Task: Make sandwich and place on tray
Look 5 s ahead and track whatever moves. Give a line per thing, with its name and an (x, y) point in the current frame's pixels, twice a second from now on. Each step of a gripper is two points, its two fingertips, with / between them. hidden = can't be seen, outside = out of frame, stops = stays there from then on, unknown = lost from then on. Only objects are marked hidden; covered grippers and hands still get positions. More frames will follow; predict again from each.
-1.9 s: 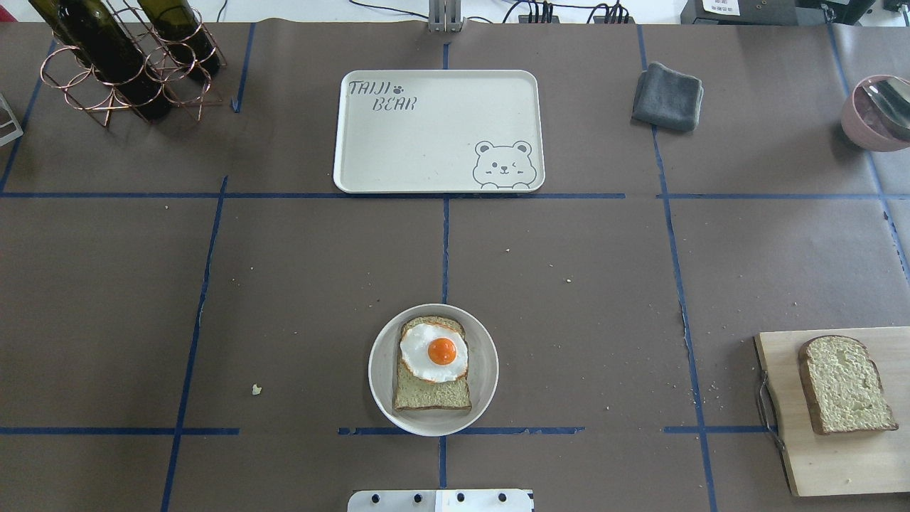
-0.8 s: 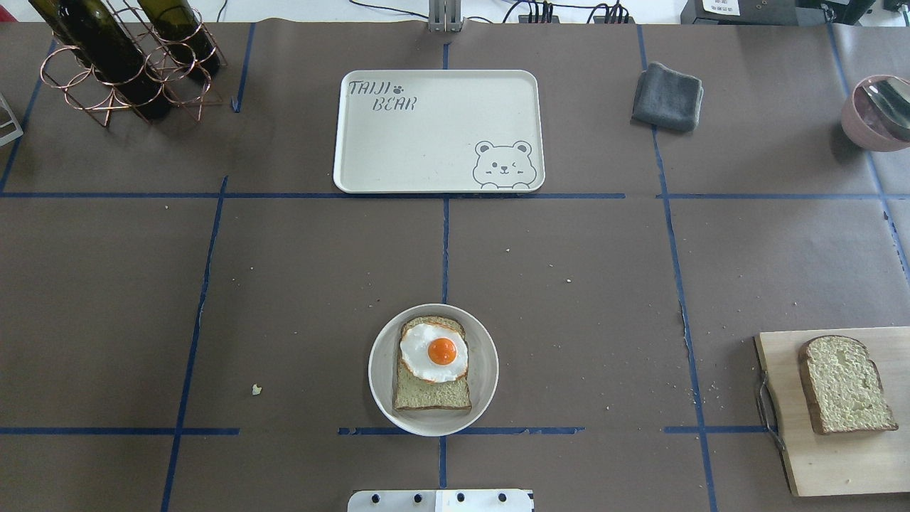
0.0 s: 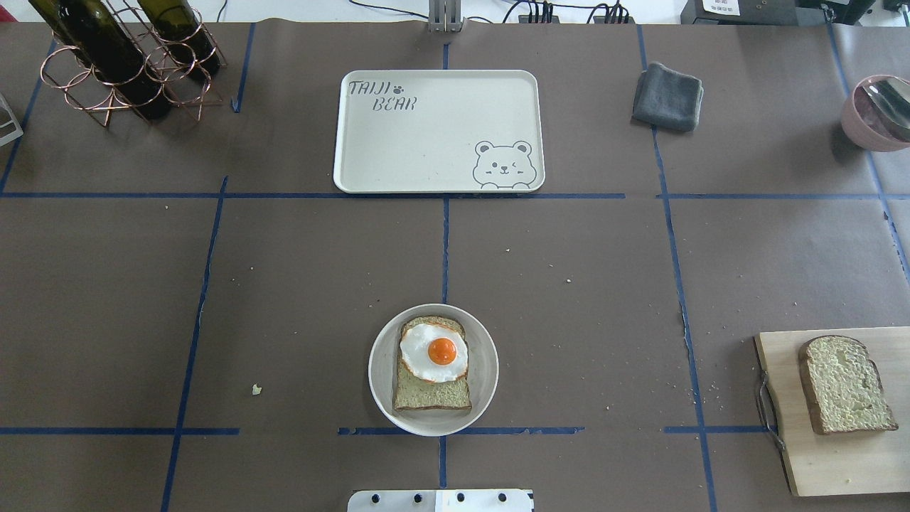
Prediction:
plain bread slice: (846, 385) (846, 385) (846, 385) (846, 385) (846, 385) (846, 385) (846, 385) (846, 388) (844, 397) (839, 389) (715, 343)
robot's right gripper: outside (864, 285)/(909, 280) (843, 324)/(881, 319) (842, 343)/(875, 338) (842, 352)/(872, 347) (845, 355)/(870, 351) (847, 356)/(868, 353) (856, 356)/(859, 356) (861, 366)/(863, 366) (862, 353)/(864, 352) (770, 290)/(772, 290)

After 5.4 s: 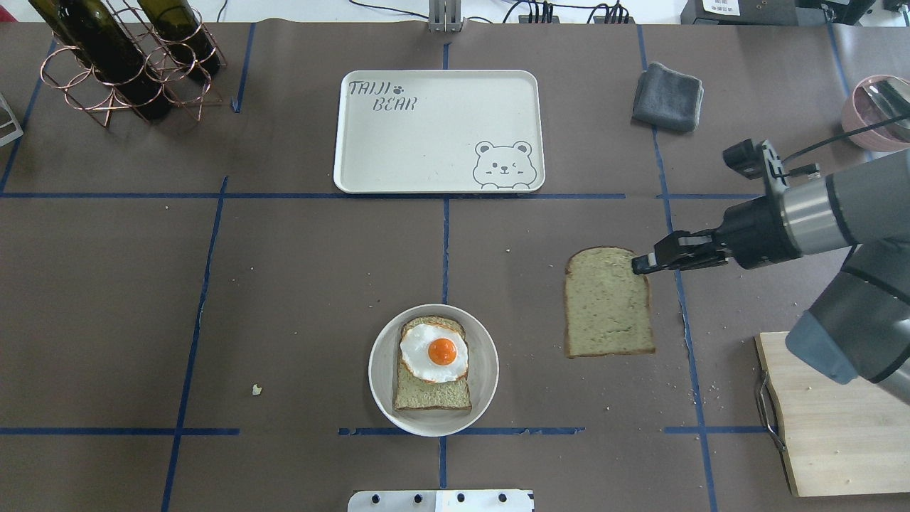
plain bread slice: (609, 303) (482, 330) (440, 363) (434, 368) stops
robot's left gripper: outside outside outside outside outside outside outside outside outside (46, 103)/(79, 132) (202, 195)/(243, 209)
robot's right gripper: (632, 267)/(633, 267) (504, 296)/(507, 297) (463, 336)/(465, 336) (459, 340)/(461, 340) (457, 336)/(466, 336) (458, 301)/(497, 304) (536, 222)/(588, 226) (686, 202)/(739, 189) (906, 233)/outside outside outside

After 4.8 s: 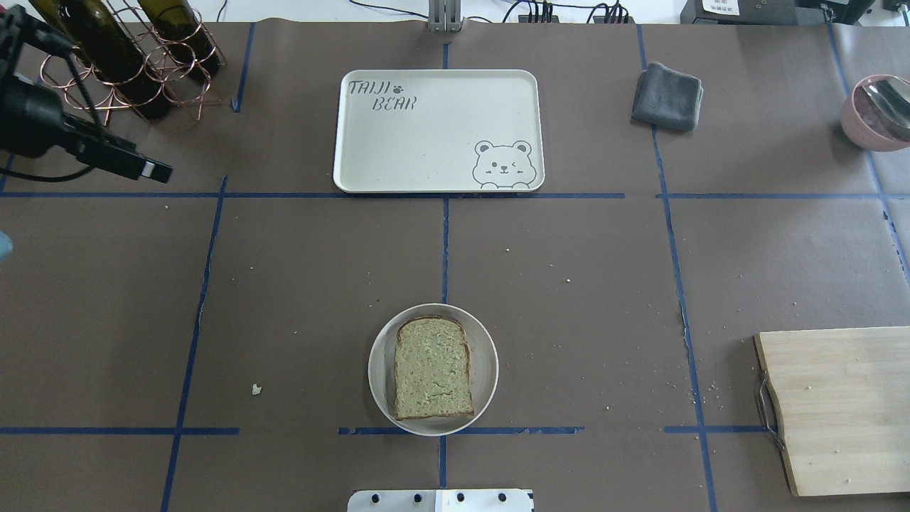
plain bread slice: (434, 368) (434, 368) (434, 368) (434, 368) (434, 368) (437, 369) (441, 369) (443, 363) (439, 322) (418, 234) (428, 187)
round white plate: (434, 370) (434, 370) (434, 370) (434, 370) (434, 370) (437, 370) (440, 370) (442, 362) (437, 321) (415, 236) (425, 191)
robot's left gripper: (143, 155)/(176, 177) (245, 231)/(292, 237) (317, 295)/(349, 294) (349, 326)/(376, 326) (361, 338)/(382, 338) (369, 348)/(386, 348) (377, 360)/(392, 360) (386, 363)/(388, 363) (378, 317)/(381, 317) (355, 239)/(358, 239) (377, 188)/(379, 186)

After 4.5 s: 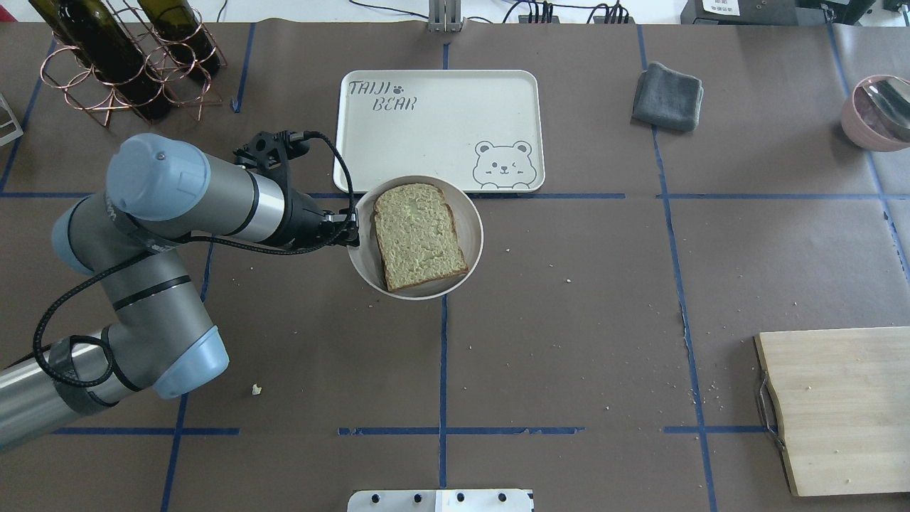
plain bread slice: (418, 236) (428, 189) (438, 142) (447, 109) (452, 111) stops
round white plate: (415, 238) (425, 192) (434, 147) (441, 116) stops
robot's left gripper: (356, 241)/(358, 241) (376, 189)/(378, 188) (399, 145)/(400, 143) (395, 133)/(399, 130) (358, 128)/(395, 111) (242, 151)/(294, 147) (33, 139)/(90, 158) outside outside outside outside

